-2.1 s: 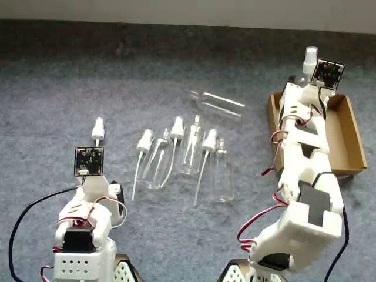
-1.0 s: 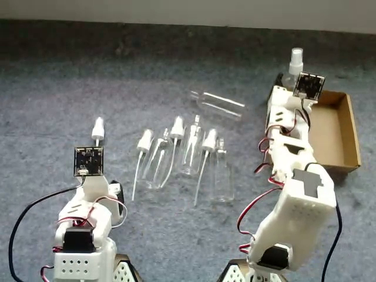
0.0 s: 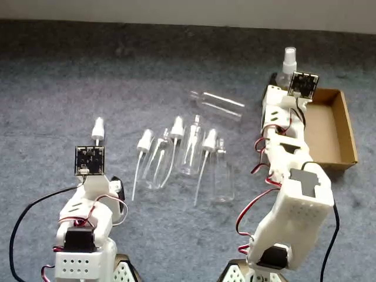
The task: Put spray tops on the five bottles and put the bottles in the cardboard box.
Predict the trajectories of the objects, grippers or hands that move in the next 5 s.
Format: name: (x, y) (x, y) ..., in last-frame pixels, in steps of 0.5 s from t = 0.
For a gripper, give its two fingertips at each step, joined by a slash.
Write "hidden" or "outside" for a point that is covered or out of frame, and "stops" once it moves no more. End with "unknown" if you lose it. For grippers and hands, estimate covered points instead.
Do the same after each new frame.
clear bottle with white spray top: (286, 80) (286, 80) (286, 80) (286, 80) (286, 81) (287, 81) (288, 86) (288, 90) stops
right gripper: (274, 73)/(298, 78) (274, 73)/(298, 78) (274, 73)/(298, 78) (275, 74)/(298, 76) (276, 74)/(299, 76) (277, 74)/(301, 77) (274, 79)/(305, 83) (273, 83)/(308, 88) (274, 84)/(310, 89) (276, 84)/(313, 89) (275, 98)/(315, 101)

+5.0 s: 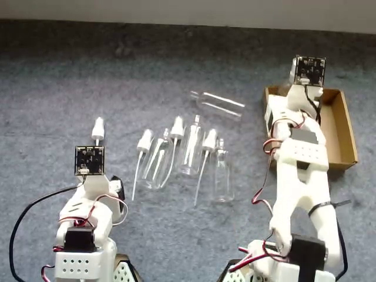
clear plastic bottle: (222, 172) (222, 172) (222, 172) (222, 172) (222, 172) (223, 171) (226, 171) (227, 170) (231, 170) (234, 170) (234, 170)
right gripper: (275, 98)/(315, 101) (255, 119)/(293, 119) (234, 140)/(272, 137) (222, 148)/(258, 144) (214, 153)/(248, 149) (209, 166)/(242, 162) (212, 167)/(243, 164) (214, 170)/(243, 165) (218, 171)/(245, 164) (221, 171)/(247, 163) (220, 167)/(247, 159)

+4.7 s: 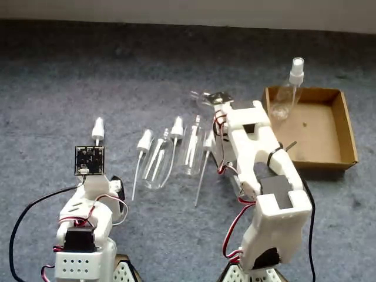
clear plastic bottle: (234, 170) (235, 170) (236, 170) (237, 171) (238, 174) (238, 179) hidden hidden (261, 160) (254, 166) (249, 162)
right gripper: (221, 171)/(247, 163) (219, 165)/(247, 157) (218, 161)/(247, 154) (220, 165)/(248, 157) (222, 168)/(249, 160) (225, 173)/(249, 167) (233, 152)/(257, 145) (241, 143)/(267, 136) (242, 147)/(269, 140) (234, 153)/(260, 147) (230, 148)/(256, 144)

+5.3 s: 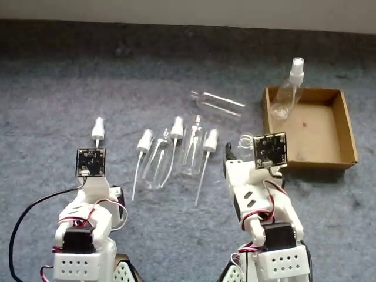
white spray top with tube: (141, 156) (141, 156) (141, 156) (141, 156) (141, 156) (142, 157) (137, 158) (135, 163) (136, 163) (135, 163) (131, 163)
clear plastic bottle: (158, 160) (158, 160) (158, 160) (158, 160) (158, 160) (158, 160) (161, 162) (161, 162) (166, 163) (163, 162) (159, 162)
white spray top with tube: (174, 145) (174, 145) (174, 145) (174, 145) (174, 145) (174, 145) (180, 145) stops
left gripper: (96, 185)/(114, 186) (81, 169)/(100, 169) (77, 163)/(96, 163) (94, 152)/(113, 154) (113, 140)/(131, 144) (129, 138)/(147, 142) (133, 142)/(152, 146) (130, 147)/(149, 152) (129, 152)/(152, 157) (128, 152)/(149, 157) (128, 152)/(141, 157)
right gripper: (229, 142)/(254, 139) (228, 137)/(251, 132) stops

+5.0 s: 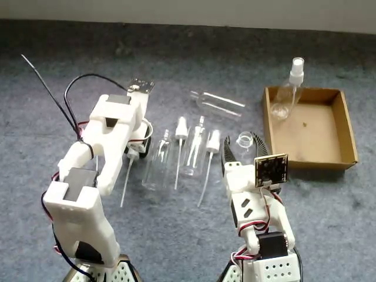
clear plastic bottle: (245, 156) (244, 156) (239, 153) (232, 154) (223, 156) stops
white spray top with tube: (131, 163) (131, 135) (157, 110) (169, 98) (187, 88) (209, 91) (218, 96) (221, 107) (221, 120) (221, 133) (221, 140)
left gripper: (128, 152)/(141, 157) (127, 117)/(143, 121) (151, 94)/(171, 99) (162, 81)/(188, 87) (179, 71)/(205, 77) (201, 73)/(227, 82) (211, 78)/(236, 88) (213, 91)/(236, 101) (213, 106)/(234, 116) (214, 120)/(233, 131) (213, 127)/(232, 138)
right gripper: (228, 136)/(251, 132) (227, 135)/(250, 131) (221, 132)/(244, 126) (213, 135)/(236, 128) (205, 140)/(227, 130) stops

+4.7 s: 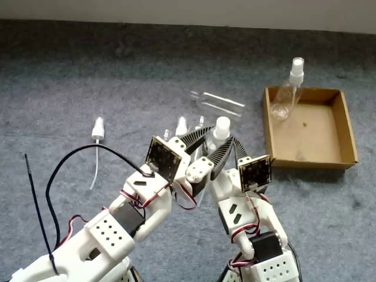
clear plastic bottle: (224, 156) (223, 155) (223, 155) (223, 155) (225, 155) (224, 155) (223, 155) (224, 155) (225, 155) (228, 155) (233, 155)
white spray top with tube: (222, 139) (221, 141) (221, 142) (219, 147) (224, 146) (223, 147) (222, 147) (222, 145) (223, 144) (227, 144) (232, 143)
left gripper: (214, 126)/(233, 137) (213, 129)/(231, 139) (213, 129)/(231, 140) (210, 135)/(230, 145) (216, 132)/(235, 144) (216, 132)/(234, 145) (214, 133)/(233, 145) (211, 132)/(233, 146) (190, 139)/(215, 153) (155, 145)/(180, 155) (117, 150)/(141, 155)
right gripper: (206, 140)/(229, 134) (205, 140)/(228, 133) (205, 140)/(228, 133) (205, 140)/(228, 133) (207, 139)/(230, 132) (206, 140)/(229, 132) (206, 140)/(228, 133) (207, 140)/(229, 132) (208, 140)/(230, 132) (212, 140)/(234, 132) (216, 140)/(238, 133)

